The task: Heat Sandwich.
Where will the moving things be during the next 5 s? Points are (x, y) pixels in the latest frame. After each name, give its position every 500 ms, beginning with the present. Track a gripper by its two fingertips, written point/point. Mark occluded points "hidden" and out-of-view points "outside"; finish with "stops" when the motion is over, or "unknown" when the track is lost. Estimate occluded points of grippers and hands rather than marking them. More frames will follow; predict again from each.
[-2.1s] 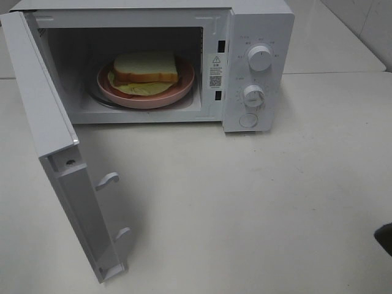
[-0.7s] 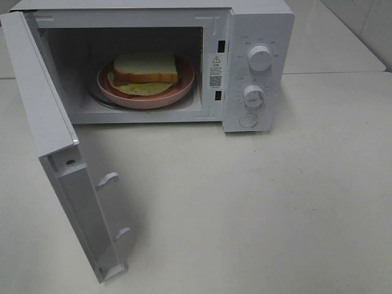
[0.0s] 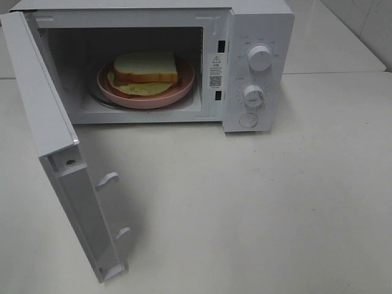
white microwave door: (59, 135) (59, 135) (59, 135) (59, 135) (59, 135) (59, 135) (59, 135) (59, 135) (59, 135) (59, 135) (69, 130)

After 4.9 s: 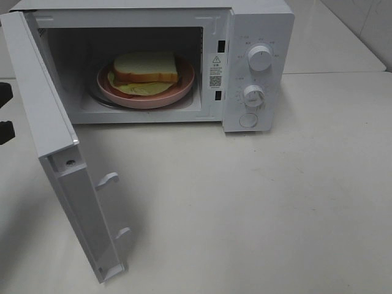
white microwave door: (59, 135) (110, 111) (124, 86) (124, 79) (124, 77) (124, 76) stops
left gripper: (0, 91)/(10, 89) (37, 75)/(62, 75) (69, 64)/(102, 62) (107, 56)/(142, 53) (128, 51)/(166, 49) (136, 56)/(174, 57) (143, 62)/(182, 65) (146, 90)/(183, 95) (142, 153)/(174, 158) (93, 165)/(128, 172) (20, 172)/(54, 180)

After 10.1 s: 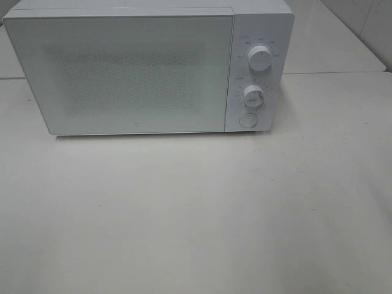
right gripper: outside (378, 66)/(389, 61) (344, 60)/(371, 50) (295, 66)/(330, 60) (259, 82)/(299, 78) (247, 94)/(285, 93) (245, 99)/(282, 99) (233, 96)/(272, 96) (235, 95)/(270, 95) (240, 94)/(266, 95) (244, 93)/(263, 98)

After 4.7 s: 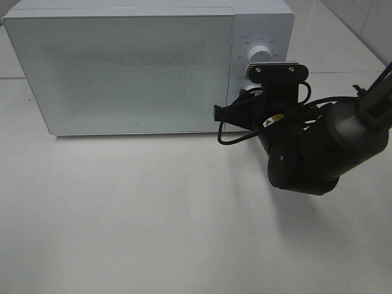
right gripper: (243, 94)/(264, 96) (245, 91)/(262, 100) (248, 89)/(260, 103) (253, 87)/(254, 105) (255, 86)/(252, 106) (254, 85)/(252, 106) (253, 80)/(251, 113) (245, 84)/(250, 127) (225, 107)/(249, 146) (213, 135)/(239, 148) (232, 203)/(260, 209)

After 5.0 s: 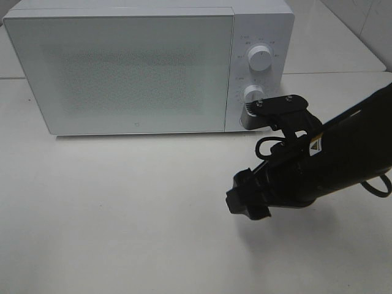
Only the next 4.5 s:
right gripper: (232, 203)/(260, 209) (277, 234)/(318, 244) outside outside outside outside outside outside outside (375, 48)/(390, 38)

